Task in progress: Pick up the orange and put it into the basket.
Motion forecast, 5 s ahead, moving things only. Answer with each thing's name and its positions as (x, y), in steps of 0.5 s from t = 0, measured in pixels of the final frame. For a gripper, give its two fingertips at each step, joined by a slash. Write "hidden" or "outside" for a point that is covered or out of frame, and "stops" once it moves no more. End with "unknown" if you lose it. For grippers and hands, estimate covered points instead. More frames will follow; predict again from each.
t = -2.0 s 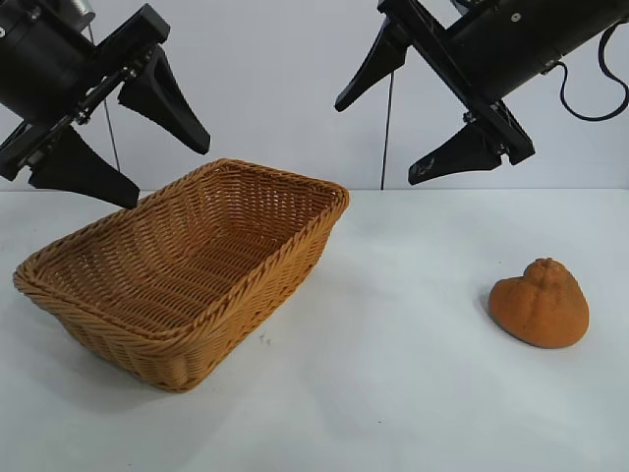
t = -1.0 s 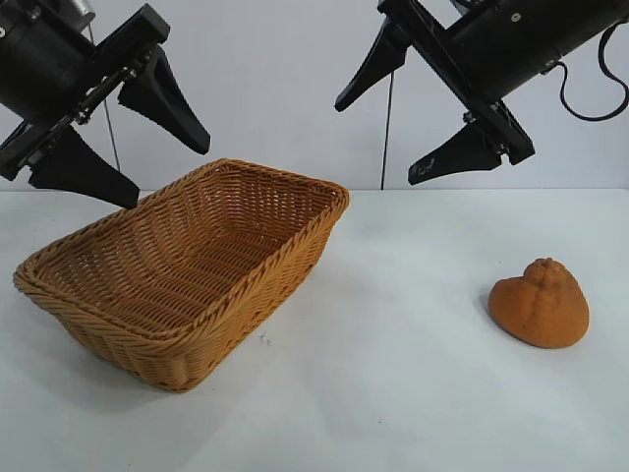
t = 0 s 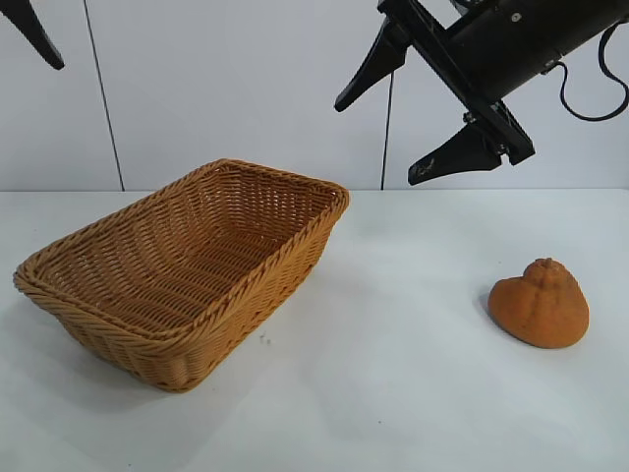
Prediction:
woven wicker basket: (184, 271) (184, 271) (184, 271) (184, 271) (183, 273) (207, 259) (252, 237) (263, 257) (271, 280) (273, 287) (274, 291)
left gripper: (61, 68)/(0, 130) (56, 131)/(0, 185) (59, 180)/(0, 229) (103, 282)/(31, 352) (81, 311)/(66, 349) (91, 278)/(77, 305) (124, 233)/(98, 240) (139, 239)/(112, 242) (149, 235)/(105, 243) (150, 199)/(79, 214) (94, 161)/(20, 175)

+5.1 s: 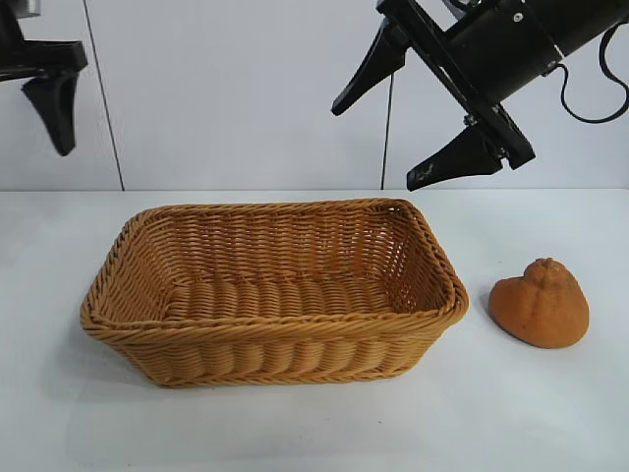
knobbly orange fruit: (540, 305) (540, 305) (540, 305) (540, 305) (540, 305) (540, 305) (538, 255) (537, 193) (496, 146) (329, 146) (266, 237)
right gripper: (334, 113)/(409, 187) (334, 114)/(409, 187) (334, 114)/(409, 188) (331, 107)/(406, 183) (377, 98)/(466, 148) (495, 132)/(594, 161) (514, 140)/(595, 156) (521, 139)/(578, 140) (486, 139)/(525, 128) (320, 139)/(359, 128) (256, 228)/(301, 215)

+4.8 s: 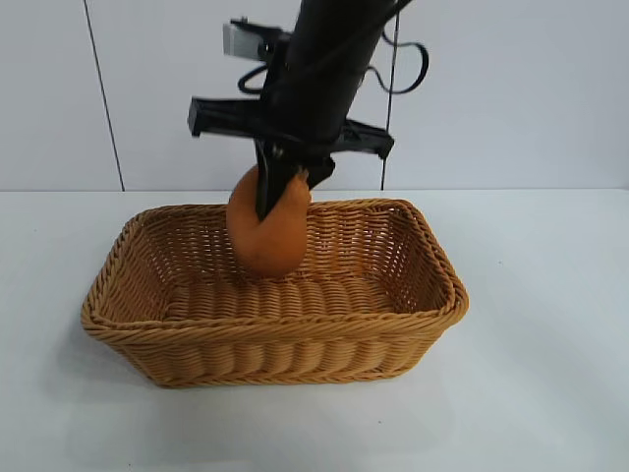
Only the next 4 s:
knobbly orange fruit: (268, 220) (263, 272) (260, 292) stops
right gripper: (260, 218)/(295, 203) (245, 249)/(313, 242) (259, 169)/(343, 168) (372, 106)/(450, 108) (529, 115)/(605, 125) (617, 219)/(626, 229) outside outside outside

